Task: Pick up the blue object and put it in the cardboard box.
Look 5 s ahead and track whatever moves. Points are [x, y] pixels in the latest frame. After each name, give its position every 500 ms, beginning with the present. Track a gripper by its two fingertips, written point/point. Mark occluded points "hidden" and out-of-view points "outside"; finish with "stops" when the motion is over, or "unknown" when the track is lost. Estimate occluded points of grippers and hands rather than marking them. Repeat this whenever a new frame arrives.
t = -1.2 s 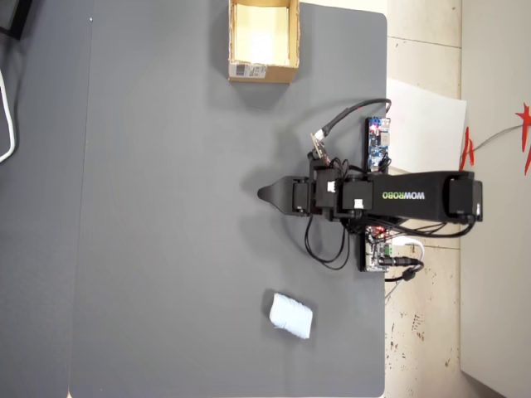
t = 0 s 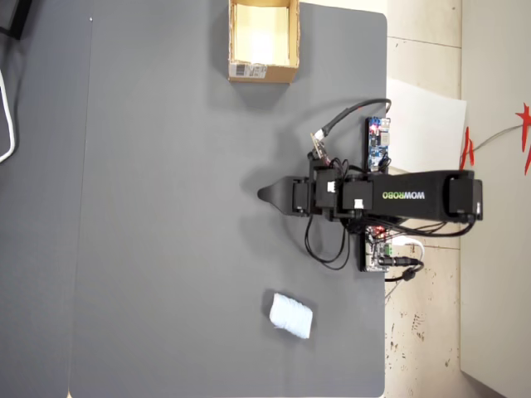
light blue soft bundle: [291, 316] [291, 316] [291, 316] [291, 316] [291, 316] [291, 316] [289, 321] hidden hidden hidden [242, 206]
black robot gripper: [258, 194]/[261, 195] [258, 209]/[261, 209] [265, 242]/[268, 241] [277, 274]/[280, 272] [289, 302]/[293, 289] [290, 328]/[299, 297] [285, 336]/[298, 305] [288, 329]/[298, 310] [273, 292]/[281, 281] [251, 249]/[260, 243] [230, 205]/[240, 205]

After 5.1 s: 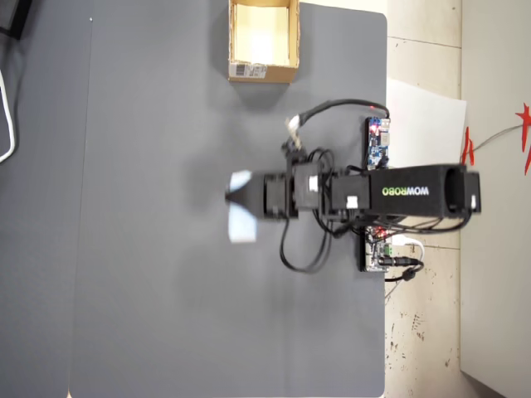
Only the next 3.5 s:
light blue soft bundle: [242, 206] [254, 122] [264, 50] [259, 29] [247, 32] [250, 46] stops
black robot gripper: [226, 197]/[236, 197] [249, 101]/[254, 109] [269, 21]/[271, 37] [273, 6]/[276, 31] [262, 6]/[266, 41] [248, 42]/[253, 75] [252, 110]/[257, 128] [256, 178]/[260, 182]

